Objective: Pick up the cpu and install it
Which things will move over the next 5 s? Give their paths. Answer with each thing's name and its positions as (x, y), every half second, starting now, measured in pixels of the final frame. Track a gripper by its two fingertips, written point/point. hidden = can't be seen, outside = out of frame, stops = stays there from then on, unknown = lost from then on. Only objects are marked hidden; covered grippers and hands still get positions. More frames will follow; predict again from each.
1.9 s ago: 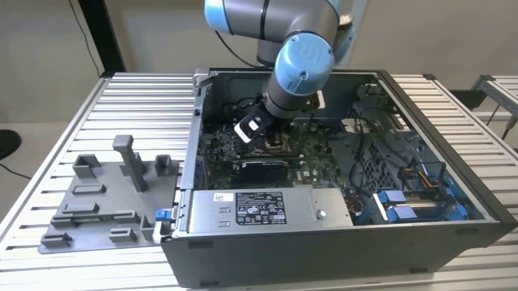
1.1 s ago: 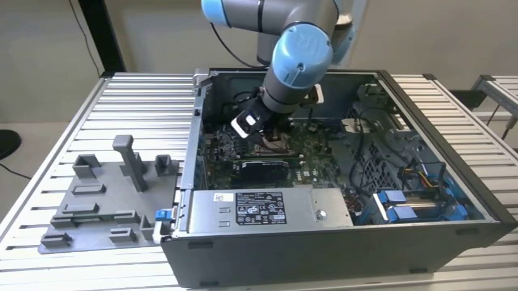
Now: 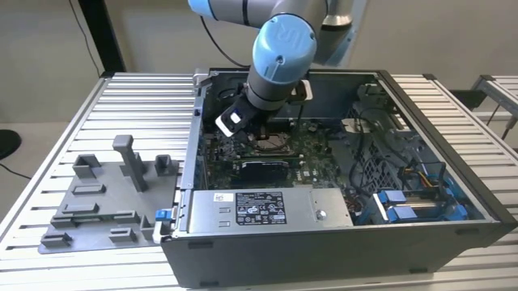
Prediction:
gripper: (252, 124)/(252, 124) (253, 126)/(253, 126) (256, 127)/(256, 127) (259, 128)/(259, 128) (261, 130)/(261, 130) (263, 131)/(263, 131) (265, 132)/(265, 132) (265, 131)/(265, 131) (264, 131)/(264, 131) (263, 128)/(263, 128) (255, 125)/(255, 125)

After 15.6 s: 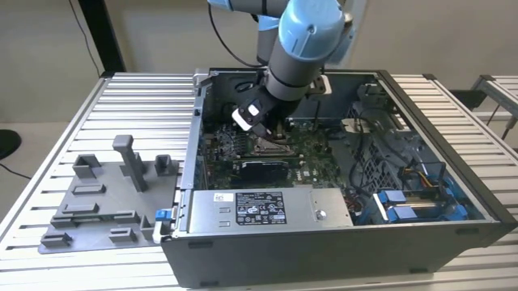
gripper: (265, 130)/(265, 130) (265, 124)/(265, 124) (266, 125)/(266, 125) (265, 131)/(265, 131) (265, 135)/(265, 135) (266, 128)/(266, 128) (267, 120)/(267, 120) stops

